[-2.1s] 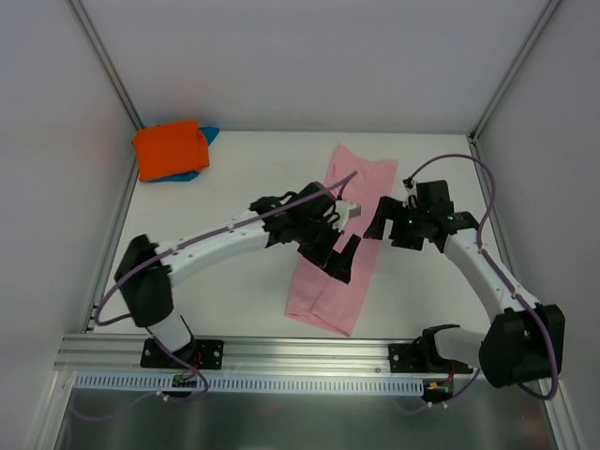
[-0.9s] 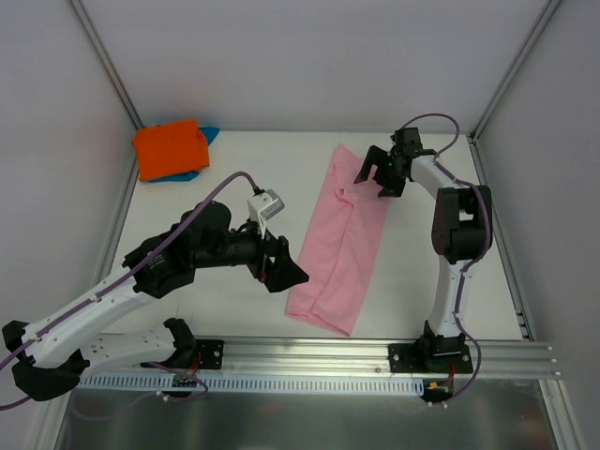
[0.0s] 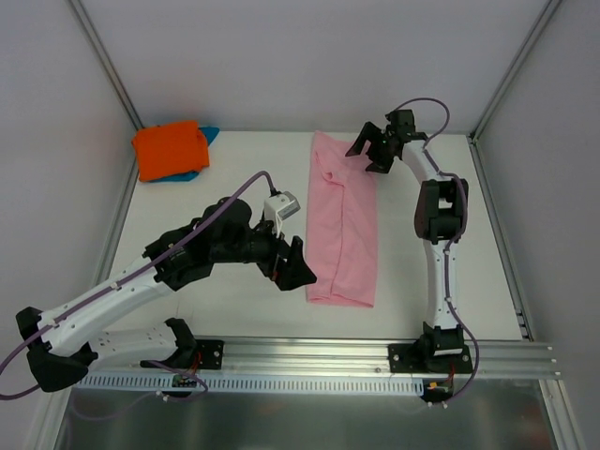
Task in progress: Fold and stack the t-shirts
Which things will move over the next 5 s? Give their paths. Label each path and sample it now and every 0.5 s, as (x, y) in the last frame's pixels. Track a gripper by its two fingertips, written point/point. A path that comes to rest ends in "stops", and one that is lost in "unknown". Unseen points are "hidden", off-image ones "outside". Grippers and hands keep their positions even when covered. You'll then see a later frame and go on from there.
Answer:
robot's left gripper: (297, 255)/(317, 278) (298, 257)/(318, 280) (289, 270)/(311, 289) (295, 285)/(315, 298) (286, 314)/(305, 319) (287, 313)/(306, 318) (302, 303)/(322, 309) (306, 304)/(324, 308) (305, 313)/(311, 315) (296, 307)/(314, 314) (293, 297)/(314, 304)
robot's right gripper: (347, 156)/(366, 170) (338, 156)/(357, 168) (362, 172)/(387, 183) (376, 240)/(403, 250) (373, 282)/(397, 293) (362, 297)/(387, 307) (352, 301)/(374, 309) (348, 307)/(362, 312) stops

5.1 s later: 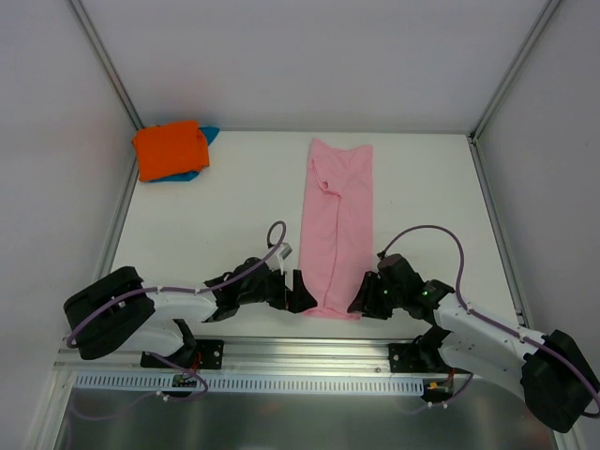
robot's left gripper: (295, 295)/(316, 302) (311, 303)/(311, 303) (303, 308)/(303, 308) (309, 309)/(310, 310) (311, 310)/(312, 310) (311, 310)/(312, 310) (311, 319)/(311, 319) (316, 303)/(317, 303) (313, 309)/(313, 309) (314, 288)/(315, 288) (303, 272)/(303, 272)
robot's right gripper: (349, 309)/(358, 312) (352, 311)/(358, 313) (359, 314)/(359, 314) (353, 313)/(363, 316) (347, 307)/(361, 313) (356, 312)/(356, 312) (363, 322)/(363, 322) (363, 309)/(363, 309) (361, 303)/(361, 303) (357, 285)/(357, 285) (354, 270)/(354, 270)

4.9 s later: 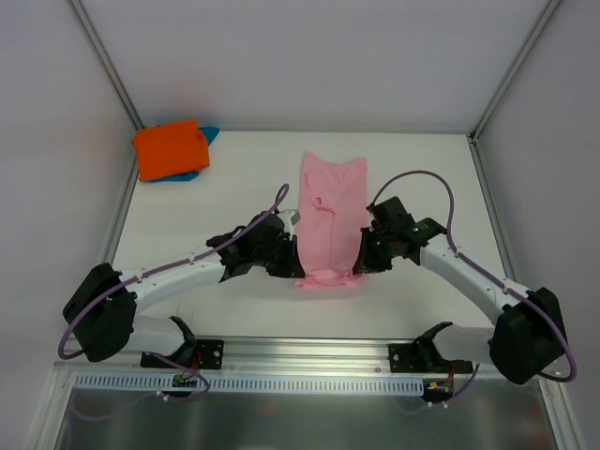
robot's left gripper: (303, 274)/(304, 274) (308, 263)/(309, 263) (307, 243)/(315, 243) (288, 219)/(313, 219) (296, 244)/(318, 240) (307, 241)/(327, 234) (310, 216)/(332, 212) (284, 254)/(306, 252) (281, 267)/(301, 266) (300, 264)/(316, 262) (307, 271)/(310, 271)
robot's right gripper: (355, 271)/(355, 271) (356, 262)/(356, 262) (353, 244)/(357, 245) (352, 194)/(379, 201) (357, 227)/(384, 233) (357, 227)/(384, 234) (357, 229)/(384, 235) (360, 258)/(387, 264) (350, 260)/(373, 268) (345, 256)/(367, 264) (358, 265)/(360, 266)

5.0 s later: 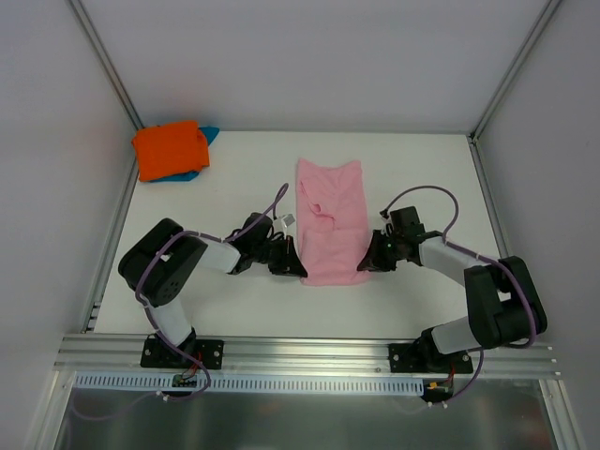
pink t-shirt: (333, 224) (335, 232) (332, 250) (330, 248) (329, 240) (328, 250) (328, 251) (328, 252) (329, 252) (330, 249) (330, 246)
robot's left gripper: (306, 274)/(308, 274) (307, 278)/(308, 278) (303, 307)/(304, 307) (307, 288)/(308, 288) (307, 281)/(307, 281) (299, 296)/(300, 296) (301, 297)/(302, 297) (301, 298)/(302, 298) (301, 298)/(302, 298) (303, 290)/(304, 290) (303, 288)/(304, 288)
robot's right gripper: (359, 267)/(359, 267) (361, 274)/(361, 274) (363, 300)/(363, 300) (365, 284)/(365, 284) (360, 277)/(360, 277) (362, 298)/(372, 300) (363, 304)/(378, 309) (357, 303)/(369, 308) (360, 310)/(360, 310) (363, 305)/(363, 305) (361, 291)/(361, 291)

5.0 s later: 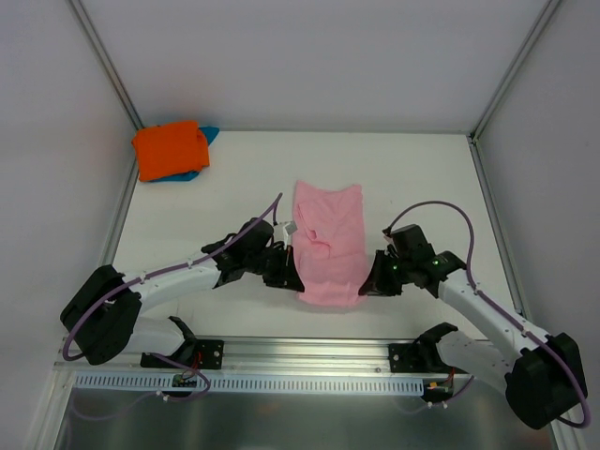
robot's left gripper: (303, 288)/(304, 288) (300, 292)/(301, 292) (289, 287)/(308, 291) (265, 280)/(282, 289) (257, 291)/(270, 299) (268, 299)/(283, 305) (278, 302)/(292, 308) (287, 300)/(301, 305) (288, 305)/(302, 310) (297, 307)/(301, 308) (301, 307)/(302, 307)
robot's right gripper: (361, 292)/(361, 292) (361, 295)/(361, 295) (353, 292)/(378, 299) (362, 300)/(391, 301) (366, 302)/(400, 297) (356, 295)/(388, 288) (360, 306)/(385, 303) (355, 307)/(379, 305) (353, 310)/(376, 308) (358, 310)/(365, 309) (359, 309)/(360, 309)

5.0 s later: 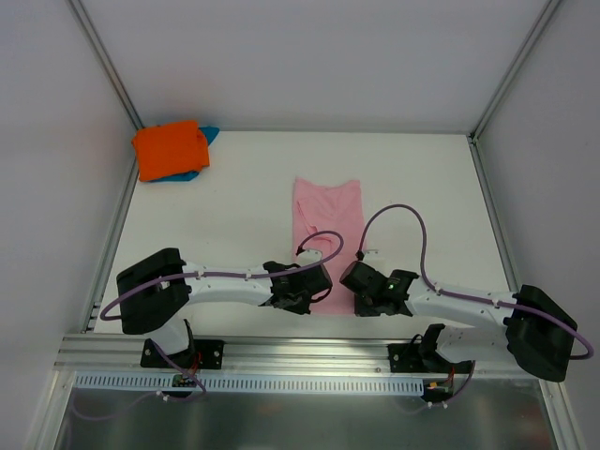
pink t-shirt: (330, 248) (329, 246) (328, 244) (327, 239) (327, 233) (328, 227) (331, 216) (328, 199) (325, 180) stops
robot's left gripper: (301, 307)/(302, 307) (296, 309)/(297, 310) (299, 292)/(300, 293) (297, 283)/(298, 284) (295, 277)/(296, 277) (296, 248)/(297, 248) (301, 218)/(303, 218) (296, 193)/(297, 193) (297, 170)/(298, 170) (296, 185)/(297, 185) (294, 196)/(295, 196)
robot's right gripper: (359, 309)/(360, 309) (360, 309)/(361, 309) (362, 294)/(363, 294) (366, 286)/(367, 286) (364, 277)/(365, 277) (361, 250)/(362, 250) (361, 217)/(363, 217) (355, 191)/(356, 191) (354, 171)/(356, 171) (355, 191)/(356, 191) (354, 202)/(355, 202)

